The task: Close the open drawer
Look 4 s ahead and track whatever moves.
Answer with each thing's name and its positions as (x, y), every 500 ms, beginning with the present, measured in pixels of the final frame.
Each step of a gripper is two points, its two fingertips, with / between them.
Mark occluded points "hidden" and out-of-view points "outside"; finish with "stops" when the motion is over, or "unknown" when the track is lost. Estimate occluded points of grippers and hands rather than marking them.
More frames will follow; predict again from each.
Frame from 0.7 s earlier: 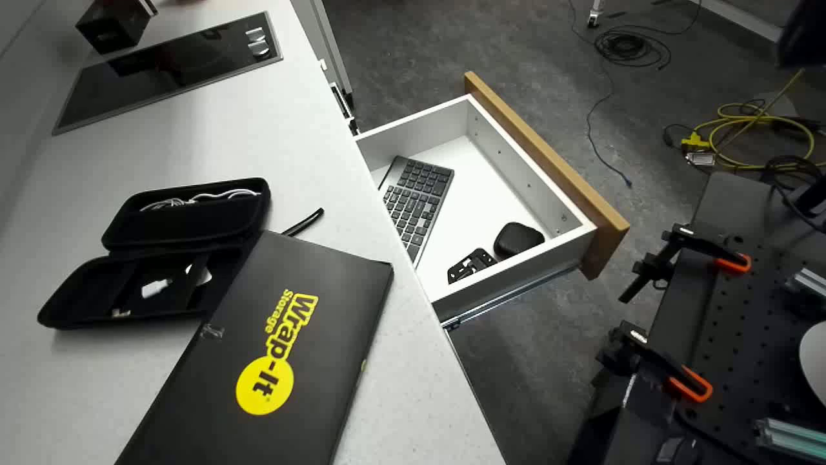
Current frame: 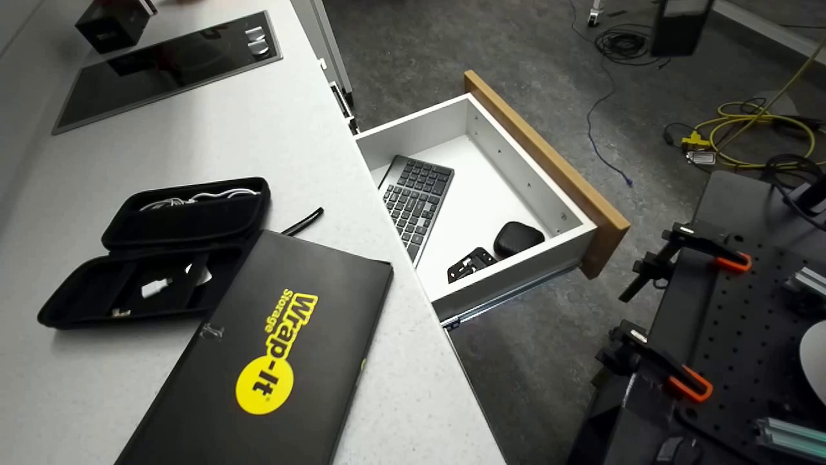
white drawer with wooden front: (478, 204) (478, 204) (478, 204) (478, 204) (478, 204) (467, 208) (428, 224) (407, 232) (395, 237)
gray keyboard: (399, 227) (399, 227) (399, 227) (399, 227) (399, 227) (390, 231) (348, 250) hidden hidden
small black rounded case: (519, 242) (519, 242) (519, 242) (519, 242) (519, 242) (509, 246) (461, 267) (436, 278) (423, 283)
black robot gripper: (672, 53)/(755, 0) (653, 57)/(724, 10) (633, 61)/(693, 20) (604, 73)/(656, 41) (558, 103)/(606, 81) (511, 124)/(557, 119) (465, 148)/(511, 144) (443, 160)/(489, 157) (430, 167)/(475, 167)

